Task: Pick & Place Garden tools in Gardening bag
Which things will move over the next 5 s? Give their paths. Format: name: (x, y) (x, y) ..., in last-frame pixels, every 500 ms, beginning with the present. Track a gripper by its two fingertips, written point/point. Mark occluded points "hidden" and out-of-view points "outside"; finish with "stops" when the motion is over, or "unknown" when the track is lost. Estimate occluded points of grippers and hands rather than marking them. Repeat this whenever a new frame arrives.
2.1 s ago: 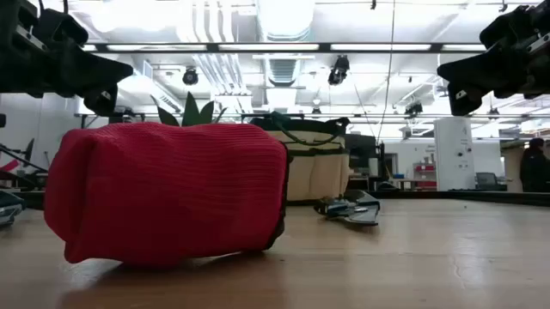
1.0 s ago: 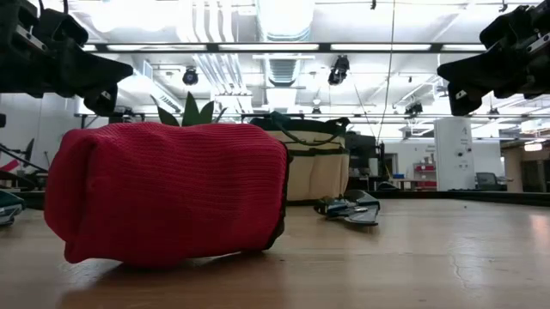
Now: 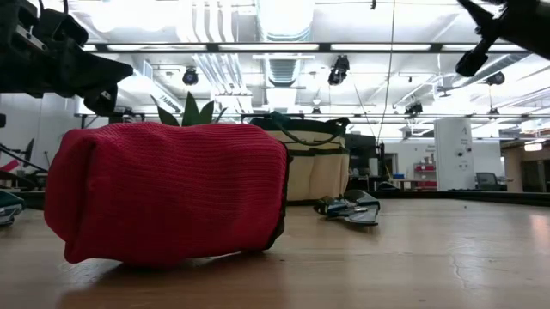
red rolled gardening gloves: (167, 193) (167, 193) (167, 193) (167, 193) (167, 193) (167, 193) (168, 194) (163, 191) (186, 149) (209, 106) (244, 80)
robot's right gripper: outside outside outside outside outside/(231, 1) (199, 22)/(192, 73) (210, 102)/(192, 146) (194, 153)/(187, 168) (205, 154)/(205, 155) (212, 83)/(211, 84) (247, 62)/(247, 62)

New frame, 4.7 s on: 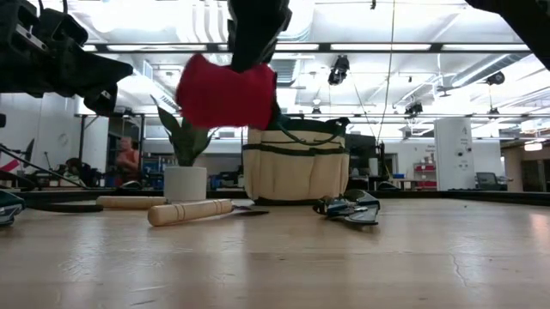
red rolled gardening gloves: (228, 94) (255, 70) (294, 92) (303, 103) (308, 110) hidden hidden hidden hidden hidden hidden
robot's right gripper: (234, 80)/(234, 81) (260, 61)/(260, 62) (295, 83)/(295, 84) (303, 90)/(303, 89) (310, 109)/(309, 109) (297, 114)/(295, 112) (309, 114)/(306, 110) (318, 62)/(318, 73) (274, 7)/(271, 27) (314, 106)/(294, 114) (307, 168)/(285, 165)

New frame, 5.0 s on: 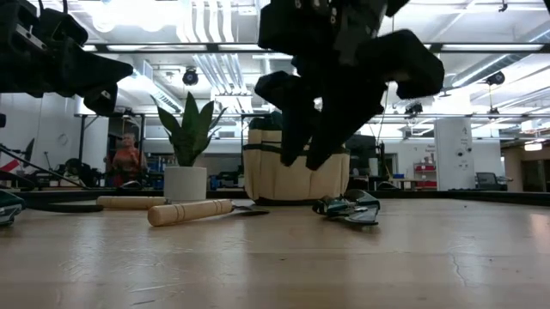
green curved-blade pruning shears: (351, 208) (351, 208) (352, 208) (354, 208) (349, 200) (336, 179) (284, 156) (222, 129) (228, 93) (232, 76) (246, 78)
wooden-handled trowel: (206, 212) (206, 212) (206, 212) (206, 212) (206, 212) (206, 212) (200, 211) (184, 209) (151, 205) stops
robot's right gripper: (307, 168)/(285, 165) (315, 212)/(296, 203) (316, 230)/(303, 223) (311, 226)/(310, 226) (287, 186)/(287, 186) (235, 72)/(235, 72) (220, 14)/(220, 14) outside outside outside outside

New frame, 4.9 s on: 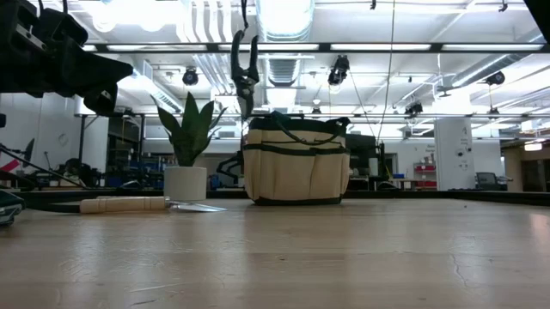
green curved-blade pruning shears: (245, 76) (248, 88) (252, 100) (253, 104) (252, 112) (250, 125) (248, 137) (247, 142) stops
robot's right gripper: outside outside (255, 16)/(255, 16) (258, 7)/(258, 7) (249, 15)/(249, 15) (248, 32)/(248, 32) (249, 52)/(249, 52) (248, 60)/(248, 60) (247, 59)/(249, 59) (252, 40)/(261, 39) (244, 5)/(255, 12)

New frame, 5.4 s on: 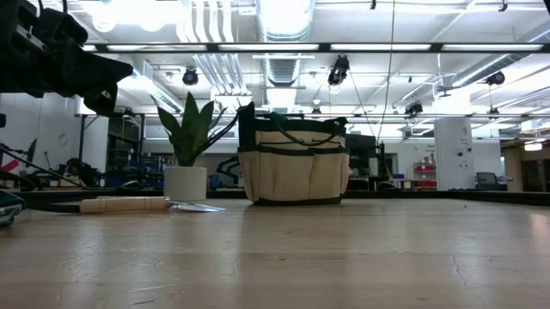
green straight-blade pruning shears: (3, 209) (3, 209) (3, 209) (3, 209) (3, 209) (3, 209) (3, 209) (8, 204) (48, 167) (123, 143) (190, 106)
robot's left gripper: (129, 76)/(129, 75) (131, 61)/(130, 60) (132, 36)/(131, 34) (110, 94)/(111, 83) (78, 142)/(81, 129) (62, 179)/(67, 173) (60, 195)/(61, 193) (79, 164)/(79, 164) (147, 79)/(147, 79) (181, 34)/(181, 34) outside
robot's right gripper: outside outside/(223, 8) outside/(219, 13) (220, 7)/(227, 19) (226, 13)/(232, 23) (235, 21)/(240, 29) (236, 22)/(240, 28) (237, 21)/(240, 26) outside/(235, 1) outside outside

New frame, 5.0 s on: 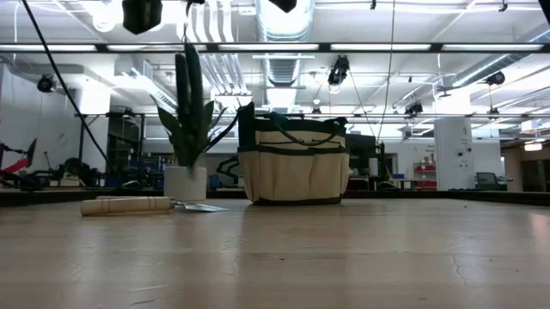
green straight-blade pruning shears: (190, 106) (171, 59) (168, 41) (196, 60) (191, 49) (194, 54) (228, 57) (252, 54) (305, 60) (340, 66) (352, 78)
robot's right gripper: outside outside outside outside outside outside outside outside outside outside (343, 5)/(343, 5)

